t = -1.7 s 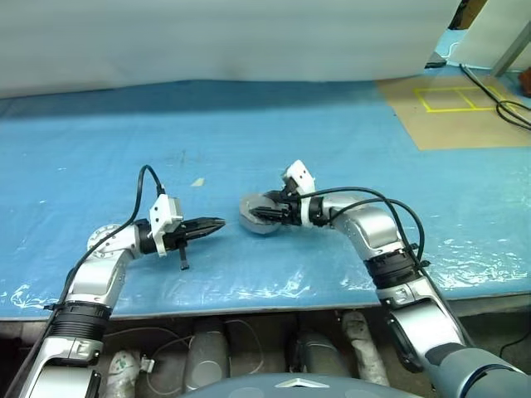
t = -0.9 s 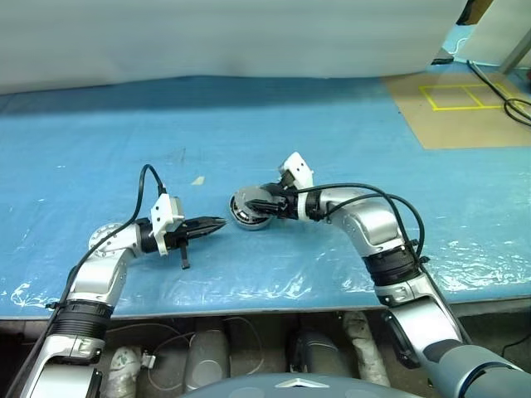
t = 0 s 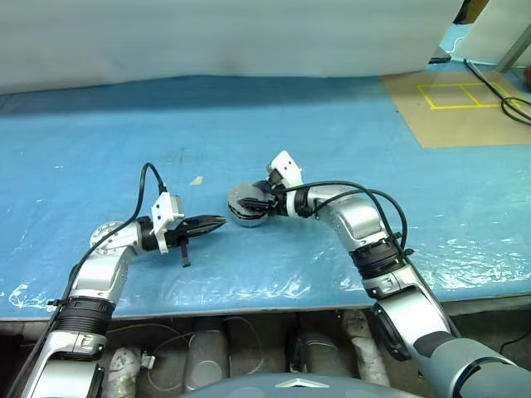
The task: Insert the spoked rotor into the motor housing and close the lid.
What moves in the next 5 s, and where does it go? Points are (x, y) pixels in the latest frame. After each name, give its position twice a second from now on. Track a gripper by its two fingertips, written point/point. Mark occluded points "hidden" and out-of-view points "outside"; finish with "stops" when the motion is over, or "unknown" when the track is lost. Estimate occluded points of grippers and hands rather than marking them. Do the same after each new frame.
round silver lid: (247, 200) (247, 199) (246, 198) (243, 196) (245, 198) (243, 194) (254, 200) (267, 211) (263, 219) stops
round silver motor housing: (248, 207) (248, 206) (246, 203) (244, 200) (246, 202) (244, 197) (255, 204) (268, 215) (264, 223) stops
left gripper: (226, 218)/(226, 221) (220, 216)/(220, 218) (217, 215)/(217, 218) (218, 216)/(218, 219) (218, 215)/(218, 218) (218, 214)/(218, 217) (219, 210)/(219, 212) (219, 205)/(219, 207) (238, 214)/(238, 217) (248, 219)/(247, 223) (248, 217)/(248, 220)
right gripper: (237, 201)/(251, 185) (237, 202)/(251, 184) (235, 201)/(250, 183) (231, 200)/(248, 181) (234, 203)/(251, 181) (231, 197)/(245, 178) (242, 206)/(255, 184) (257, 219)/(268, 194) (252, 226)/(262, 201) stops

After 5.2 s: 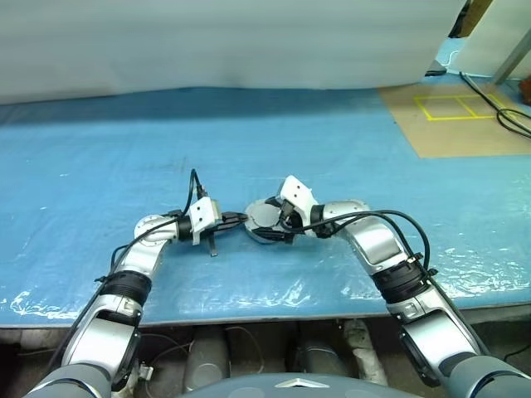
round silver lid: (265, 218) (266, 216) (266, 216) (267, 216) (265, 217) (261, 217) (255, 206) (248, 188) (244, 173) (240, 167) (239, 167)
round silver motor housing: (265, 222) (267, 220) (267, 220) (268, 220) (266, 220) (262, 220) (256, 209) (249, 192) (245, 177) (241, 172) (240, 172)
left gripper: (247, 216)/(247, 219) (249, 215)/(249, 218) (247, 215)/(247, 217) (246, 215)/(246, 217) (244, 217)/(244, 220) (241, 217)/(241, 221) (225, 202)/(225, 207) (206, 185)/(207, 193) (198, 177)/(201, 187) (231, 171)/(231, 188) (248, 166)/(245, 184)
right gripper: (251, 231)/(265, 201) (249, 210)/(267, 184) (269, 199)/(279, 198) (280, 210)/(285, 216) (279, 216)/(284, 222) (277, 214)/(282, 220) (273, 202)/(278, 210) (268, 183)/(273, 194) (264, 168)/(269, 182) (262, 162)/(267, 177) (260, 162)/(265, 177)

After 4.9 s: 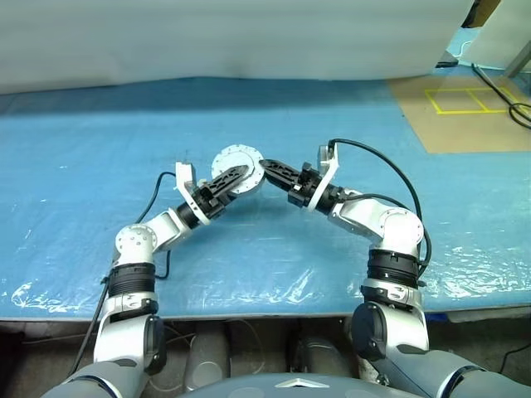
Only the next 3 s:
round silver lid: (238, 167) (241, 167) (244, 165) (212, 149) (173, 158) (149, 164) (150, 165)
round silver motor housing: (239, 172) (242, 172) (244, 168) (213, 153) (174, 161) (150, 169) (151, 170)
left gripper: (248, 167)/(245, 186) (249, 163)/(246, 179) (251, 159)/(246, 176) (217, 141)/(215, 158) (178, 150)/(178, 166) (128, 159)/(129, 171) (117, 140)/(118, 151)
right gripper: (259, 162)/(265, 177) (262, 163)/(267, 177) (263, 159)/(269, 175) (257, 157)/(262, 172) (253, 160)/(260, 175) (252, 165)/(262, 179) (276, 153)/(283, 165)

